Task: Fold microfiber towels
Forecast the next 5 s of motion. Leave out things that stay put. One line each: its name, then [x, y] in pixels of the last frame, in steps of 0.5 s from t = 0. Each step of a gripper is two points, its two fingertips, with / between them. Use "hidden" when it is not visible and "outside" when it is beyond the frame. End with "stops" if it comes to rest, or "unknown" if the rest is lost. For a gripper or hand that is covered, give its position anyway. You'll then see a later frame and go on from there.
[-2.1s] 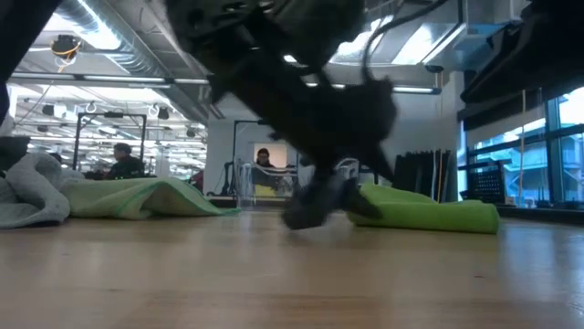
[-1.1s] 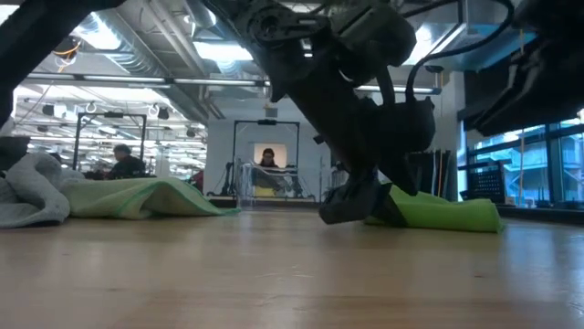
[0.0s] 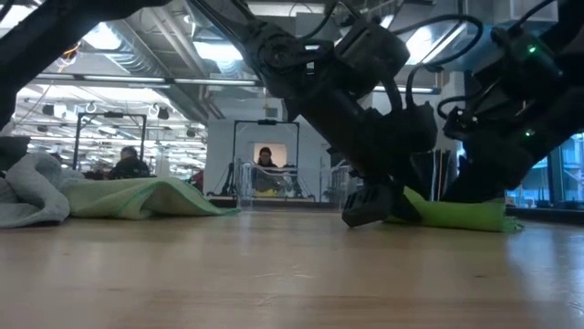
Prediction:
folded lime green towel: [445, 213] [446, 213] [447, 214] [447, 213] [420, 210] [382, 155] [341, 136] [302, 163] [299, 176] [296, 190] [293, 199]
robot's left gripper: [416, 211]/[409, 239] [417, 219]/[409, 241] [423, 229]/[414, 251] [417, 242]/[416, 244] [401, 219]/[401, 219] [371, 151]/[371, 151] [317, 96]/[317, 97] [299, 148]/[299, 148] [295, 187]/[295, 187] [294, 183]/[293, 187] [297, 161]/[296, 168]
robot's right gripper: [439, 210]/[440, 211] [435, 210]/[437, 212] [435, 210]/[436, 212] [432, 205]/[432, 208] [438, 127]/[434, 137] [477, 103]/[474, 111] [477, 105]/[473, 113] [480, 99]/[475, 108] [481, 100]/[476, 109] stops

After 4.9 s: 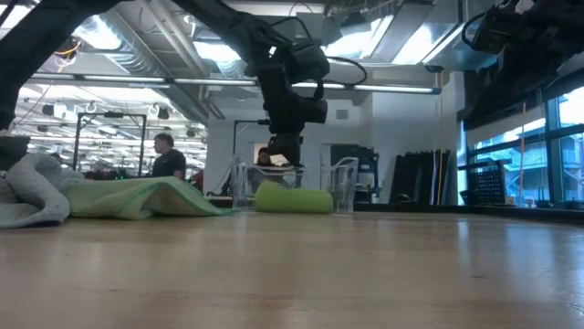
robot's left gripper: [298, 160]/[297, 167] [304, 164]/[303, 169] [290, 172]/[289, 174] [285, 196]/[284, 196] [292, 179]/[291, 180] [269, 138]/[267, 138] [228, 81]/[230, 80] [132, 122]/[130, 123] outside outside outside
robot's right gripper: [481, 104]/[476, 112] [481, 104]/[475, 113] [472, 111]/[468, 118] [467, 114]/[463, 121] [467, 115]/[463, 121] [461, 105]/[456, 112] [441, 135]/[436, 140] [429, 118]/[422, 122] [453, 139]/[441, 146] [464, 153]/[450, 158] [465, 154]/[450, 159]

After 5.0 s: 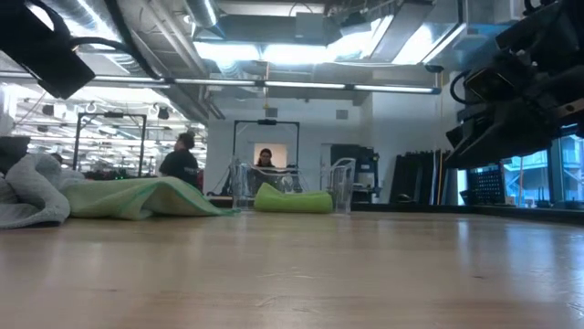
yellow microfiber towel: hidden hidden hidden hidden hidden [195, 175] [296, 153] [299, 141] [303, 129] [306, 122] [307, 129]
light gray towel: [30, 194] [30, 194] [30, 194] [30, 194] [42, 195] [40, 194] [34, 194] stops
robot's left gripper: outside outside outside outside outside [274, 51]/[274, 51] [311, 53]/[311, 53] [330, 34]/[330, 34] [324, 13]/[324, 13] [315, 31]/[315, 31] [330, 23]/[330, 23]
robot's right gripper: [465, 154]/[450, 159] [466, 155]/[451, 160] [466, 155]/[451, 160] [465, 155]/[451, 160] [465, 154]/[450, 159] [461, 147]/[446, 153] [429, 67]/[416, 74] [402, 93]/[394, 87] [382, 91]/[375, 74] [369, 111]/[369, 93] [352, 124]/[357, 106]

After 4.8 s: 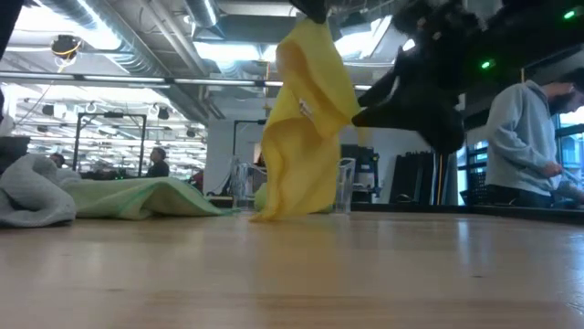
yellow microfiber towel: [308, 123] [307, 137] [309, 139] [314, 140] [315, 143] [310, 143] [312, 140] [311, 139] [308, 140] stops
robot's left gripper: [322, 21]/[322, 21] [328, 40]/[328, 40] [341, 40]/[341, 40] [334, 50]/[334, 50] [326, 54]/[326, 54] [324, 55]/[324, 55] [323, 55]/[323, 55] [322, 57]/[322, 57] stops
robot's right gripper: [354, 118]/[359, 100] [341, 112]/[348, 98] [333, 137]/[339, 123] [325, 133]/[332, 121] [322, 118]/[328, 105] [321, 172]/[326, 161] [337, 169]/[346, 154] [340, 141]/[350, 123] [339, 114]/[349, 95] [340, 111]/[349, 91] [345, 108]/[352, 86]

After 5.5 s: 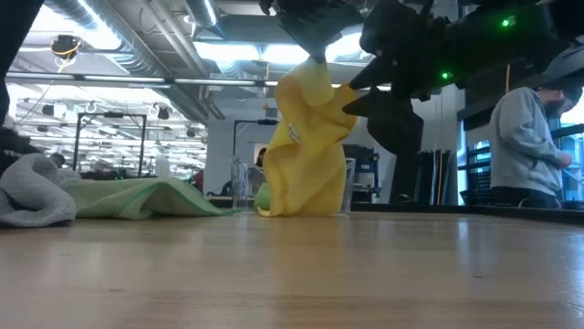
yellow microfiber towel: [307, 142] [300, 143] [294, 145] [288, 146] [289, 144] [298, 106] [306, 91] [308, 108] [311, 125] [328, 128] [352, 117]
robot's left gripper: [321, 62]/[321, 62] [315, 65]/[315, 65] [308, 57]/[308, 57] [308, 54]/[308, 54] [304, 56]/[304, 56] [271, 36]/[272, 38] outside/[276, 2] outside [277, 14]/[282, 16] [287, 26]/[291, 28] [318, 75]/[319, 80]
robot's right gripper: [344, 106]/[350, 83] [343, 105]/[345, 80] [339, 109]/[343, 92] [329, 130]/[330, 124] [334, 119]/[334, 118] [354, 26]/[354, 26] outside outside outside [355, 2]/[355, 2] outside

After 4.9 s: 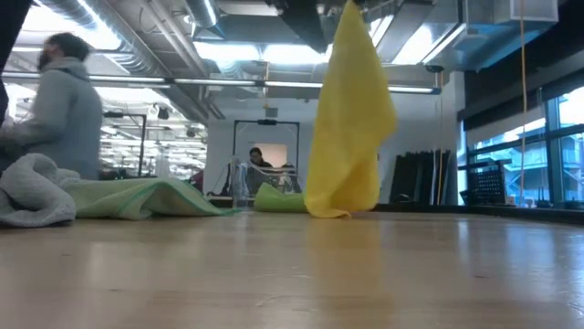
yellow microfiber towel: [349, 122] [365, 93] [349, 110] [343, 120] [351, 117] [359, 114] [372, 104] [360, 121] [358, 100] [357, 80] [356, 64]
robot's left gripper: [323, 57]/[324, 58] [350, 95]/[356, 103] [364, 26]/[374, 31] [333, 48]/[340, 57] [344, 21]/[350, 31] outside outside outside outside outside [350, 73]/[356, 83]

